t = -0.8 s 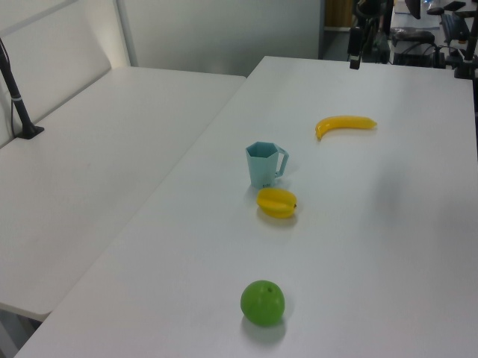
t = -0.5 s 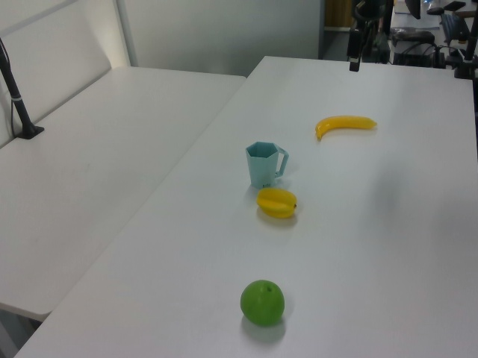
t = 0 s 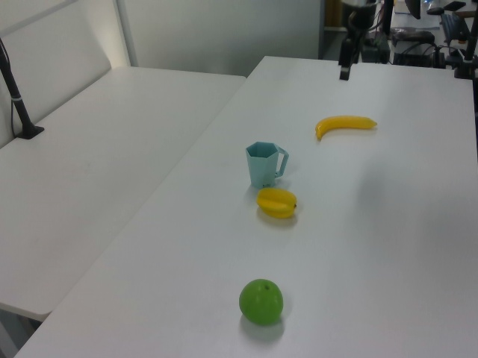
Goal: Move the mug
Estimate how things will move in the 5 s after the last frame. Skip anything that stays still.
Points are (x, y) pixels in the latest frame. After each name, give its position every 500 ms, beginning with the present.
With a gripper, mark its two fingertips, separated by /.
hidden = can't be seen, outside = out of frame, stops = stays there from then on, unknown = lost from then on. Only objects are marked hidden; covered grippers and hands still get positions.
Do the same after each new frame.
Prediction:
light blue hexagonal mug: (264, 164) (264, 164) (264, 164) (264, 164) (262, 162) (275, 151) (310, 143) (336, 155) (349, 160) (358, 162) (358, 162)
black robot gripper: (344, 79)/(343, 64) (306, 128)/(308, 115) (295, 154)/(296, 140) (286, 168)/(288, 156) (281, 166)/(283, 158) (295, 156)/(296, 149) (330, 147)/(330, 140) (357, 159)/(356, 152) (368, 163)/(366, 155) (370, 154)/(365, 144) (352, 108)/(348, 95)

